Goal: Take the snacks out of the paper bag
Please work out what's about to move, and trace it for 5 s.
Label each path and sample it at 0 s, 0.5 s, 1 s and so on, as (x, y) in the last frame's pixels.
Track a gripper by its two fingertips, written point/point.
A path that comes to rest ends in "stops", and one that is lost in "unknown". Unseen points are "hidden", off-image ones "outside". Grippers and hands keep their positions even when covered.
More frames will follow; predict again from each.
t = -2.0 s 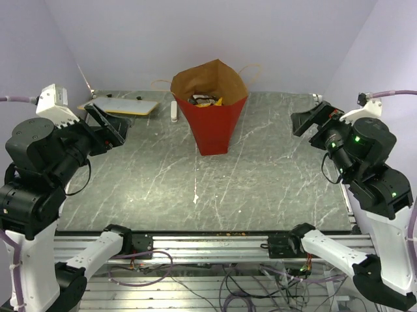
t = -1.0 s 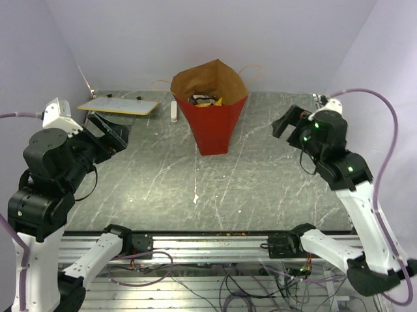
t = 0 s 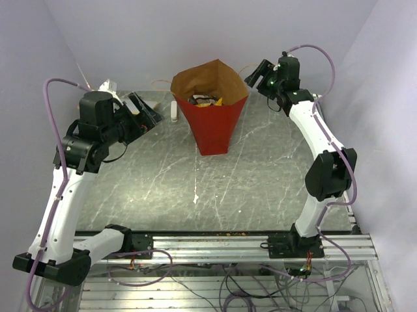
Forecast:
red paper bag: (210, 104) (210, 105) (224, 115) (238, 132) (249, 145) (254, 149) (256, 150) (254, 151) (237, 160) (204, 177) (191, 161)
red snack bag: hidden hidden hidden (238, 142) (243, 150) (246, 154) (246, 155) (245, 156) (230, 166) (204, 182) (190, 173)
purple and brown M&M's packet: hidden hidden hidden (248, 142) (252, 151) (254, 154) (255, 155) (253, 155) (237, 162) (199, 174) (184, 159)
robot's left gripper: (145, 130)/(163, 117) (145, 131)/(161, 118) (146, 142)/(160, 129) (160, 151)/(173, 137) (192, 135)/(204, 122) (225, 113)/(234, 101) (224, 109)/(228, 104) (226, 103)/(226, 103) (222, 118)/(222, 118) (190, 132)/(190, 132) (171, 131)/(171, 131)
robot's right gripper: (246, 81)/(259, 89) (246, 83)/(247, 84) (257, 105)/(257, 106) (267, 138)/(268, 138) (285, 156)/(286, 156) (293, 157)/(294, 157) (294, 153)/(295, 153) (293, 150)/(294, 150) (269, 150)/(270, 150) (217, 154)/(218, 154) (210, 154)/(212, 154)

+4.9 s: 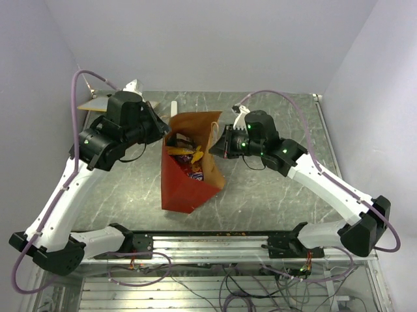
red paper bag: (191, 161) (194, 160) (190, 159) (185, 159) (178, 158) (175, 157) (175, 157) (169, 153) (153, 151) (156, 156) (159, 157)
red snack bag: (190, 173) (188, 170) (184, 171) (176, 169) (173, 169) (173, 169) (173, 169) (168, 163) (147, 161) (149, 165) (152, 168)
purple and brown M&M's packet: (184, 159) (184, 159) (182, 160) (177, 160) (175, 160) (175, 160) (175, 160) (166, 155) (147, 149) (151, 151) (155, 154)
robot's left gripper: (171, 128)/(171, 128) (179, 139)/(179, 139) (177, 144)/(177, 144) (159, 142)/(162, 140) (122, 148)/(139, 136) (122, 139)/(133, 133) (127, 133)/(128, 133) (128, 112)/(128, 112) (142, 108)/(142, 108) (160, 124)/(160, 124) (172, 132)/(172, 132)
robot's right gripper: (209, 151)/(211, 151) (217, 163)/(235, 163) (230, 142)/(250, 144) (226, 140)/(227, 140) (223, 137)/(224, 137) (221, 137)/(221, 137) (219, 133)/(223, 134) (203, 135)/(203, 135) (193, 159)/(194, 159) (199, 168)/(200, 168) (208, 179)/(208, 179)

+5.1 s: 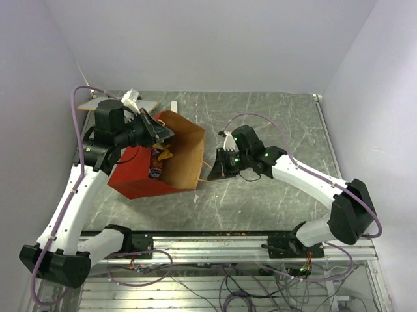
red paper bag: (159, 157) (162, 166) (160, 168) (160, 168) (161, 169) (162, 170) (161, 169) (157, 169) (159, 172) (158, 176) (154, 181)
red snack bag: (152, 168) (152, 176) (149, 179) (149, 179) (150, 179) (150, 180) (150, 180) (152, 180) (160, 181) (161, 185) (162, 192)
purple and brown M&M's packet: (155, 154) (159, 165) (162, 162) (162, 162) (162, 162) hidden hidden hidden hidden hidden hidden
robot's left gripper: (173, 133)/(173, 133) (165, 152)/(165, 152) (157, 158)/(157, 158) (158, 154)/(158, 154) (164, 149)/(164, 149) (169, 145)/(169, 145) (170, 145)/(170, 145) (164, 149)/(164, 149) (157, 151)/(157, 151) (151, 157)/(151, 157) (151, 159)/(151, 159)
robot's right gripper: (208, 179)/(209, 179) (193, 199)/(194, 199) (205, 196)/(212, 191) (188, 170)/(197, 164) (161, 167)/(171, 165) (149, 171)/(160, 170) (140, 165)/(151, 165) (145, 168)/(147, 168) (161, 167)/(162, 167) (157, 173)/(157, 173) (155, 177)/(156, 176)

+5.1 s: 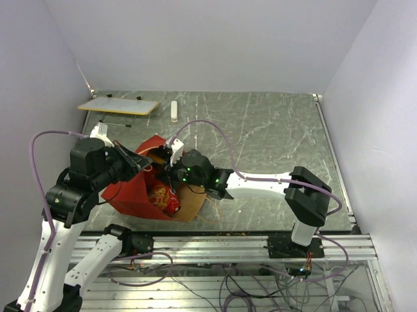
red snack bag: (162, 192) (166, 194) (169, 192) (171, 187) (184, 175) (204, 162) (233, 132) (256, 127) (283, 138) (282, 142) (280, 141)
robot's left gripper: (151, 159)/(151, 159) (150, 159)/(150, 159) (150, 155)/(150, 155) (147, 152)/(147, 152) (146, 148)/(146, 148) (145, 146)/(145, 146) (145, 146)/(145, 146) (152, 145)/(152, 145) (151, 151)/(151, 151) (147, 145)/(147, 145) (147, 148)/(147, 148)
robot's right gripper: (155, 177)/(156, 176) (159, 177)/(159, 177) (163, 175)/(163, 175) (165, 170)/(165, 170) (177, 163)/(178, 162) (205, 147)/(205, 146) (241, 103)/(242, 103) (272, 113)/(273, 113) (305, 127)/(305, 128) (287, 130)/(287, 130) (263, 130)/(281, 134)

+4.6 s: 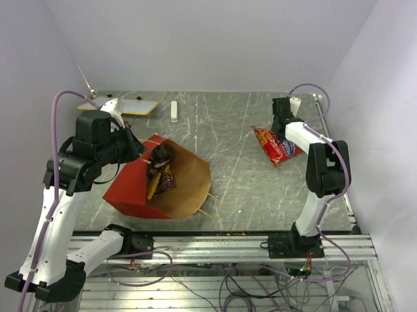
red paper bag: (158, 181) (159, 182) (159, 182) (161, 184) (163, 185) (168, 180) (175, 173) (168, 178) (165, 178) stops
purple and brown M&M's packet: (164, 183) (164, 183) (164, 183) (164, 183) (166, 181) (170, 178) hidden (173, 175) (169, 176) stops
robot's left gripper: (146, 148)/(146, 148) (147, 148)/(147, 148) (151, 149)/(151, 149) (159, 149)/(159, 149) (168, 142)/(168, 142) (173, 130)/(173, 130) (200, 118)/(200, 118) (178, 153)/(178, 153) (173, 148)/(173, 148) (172, 143)/(172, 143) (171, 144)/(171, 144)
robot's right gripper: (280, 131)/(281, 131) (259, 130)/(279, 133) (215, 158)/(233, 155) (203, 182)/(216, 185) (209, 179)/(213, 181) (209, 163)/(210, 164) (217, 161)/(218, 162) (202, 182)/(203, 182) (214, 180)/(222, 175) (195, 190)/(194, 176) (176, 194)/(169, 182)

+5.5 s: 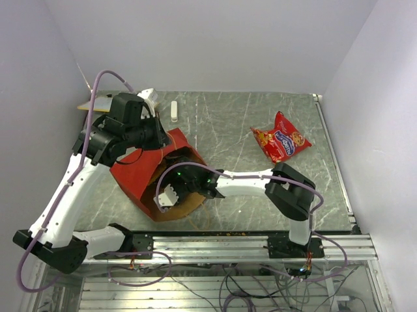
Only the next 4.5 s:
purple and brown M&M's packet: (167, 174) (169, 177) (185, 183) (215, 162) hidden hidden hidden (295, 162) stops
robot's left gripper: (171, 141)/(171, 141) (169, 142)/(169, 142) (167, 140)/(167, 140) (166, 143)/(166, 143) (170, 139)/(170, 139) (176, 140)/(176, 140) (182, 149)/(182, 149) (182, 145)/(182, 145) (181, 143)/(181, 143) (179, 141)/(179, 141)
robot's right gripper: (172, 186)/(165, 176) (173, 178)/(172, 177) (191, 180)/(191, 180) (222, 174)/(222, 173) (260, 124)/(261, 124) (305, 133)/(305, 134) (306, 160)/(307, 160) (280, 160)/(291, 164) (263, 157)/(278, 159) (216, 184)/(228, 173)

